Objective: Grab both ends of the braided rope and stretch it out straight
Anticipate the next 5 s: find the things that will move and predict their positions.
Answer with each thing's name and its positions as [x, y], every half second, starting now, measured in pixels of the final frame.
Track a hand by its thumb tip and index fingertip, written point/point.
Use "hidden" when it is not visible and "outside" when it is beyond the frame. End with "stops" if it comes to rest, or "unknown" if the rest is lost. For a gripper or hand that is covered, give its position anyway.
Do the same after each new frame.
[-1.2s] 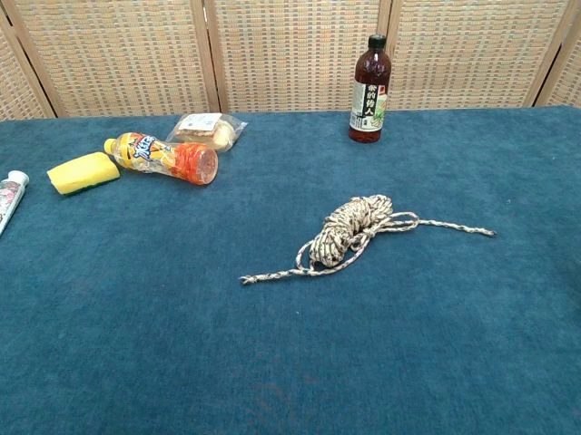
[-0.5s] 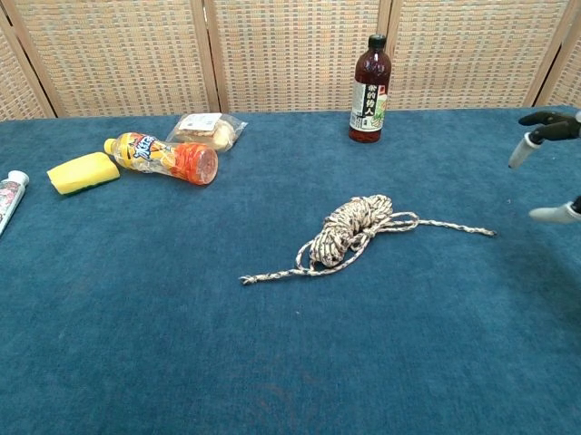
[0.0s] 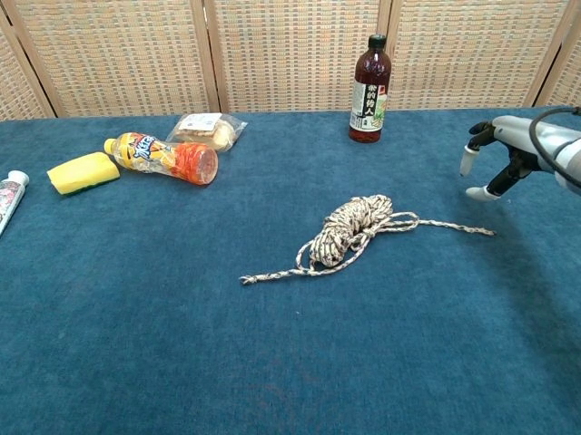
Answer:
left robot hand: outside outside outside outside outside outside outside [176, 274]/[201, 229] [245, 279]/[263, 245] [261, 282]/[273, 259] [263, 280]/[270, 267]
right robot hand: [468, 191]/[463, 174] [467, 227]/[465, 210] [476, 234]/[476, 221] [475, 237]/[477, 226] [473, 237]/[475, 229] [472, 233]/[475, 227] [471, 230]/[475, 224] [471, 227]/[474, 221] [472, 223]/[476, 218] [475, 222]/[479, 216] [478, 222]/[482, 216]

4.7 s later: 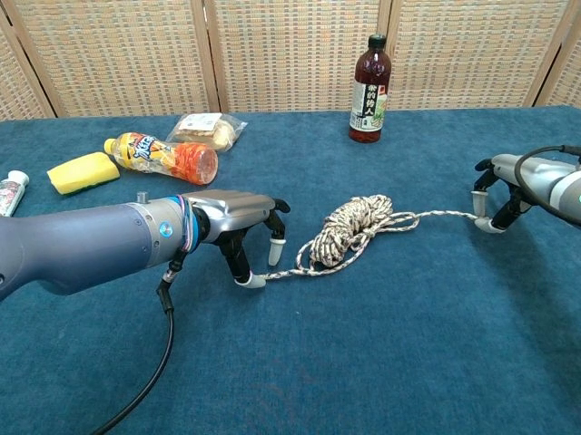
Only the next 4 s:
braided rope bundle: [354, 232] [355, 232] [355, 231] [343, 217] [330, 206] [323, 211] [312, 203] [314, 213] [315, 216]
left robot hand: [263, 283]/[272, 264] [263, 279]/[268, 269] [262, 276]/[264, 270] [225, 241]/[227, 235] [141, 201]/[144, 195] [77, 191]/[79, 185] [62, 196]/[63, 191] [47, 201]/[67, 135] outside
right robot hand: [476, 222]/[479, 216] [480, 222]/[484, 216] [481, 223]/[485, 216] [484, 210]/[488, 204] [500, 196]/[504, 190] [520, 194]/[524, 188] [524, 197]/[528, 191] [518, 203]/[514, 138] [562, 197]/[541, 91]

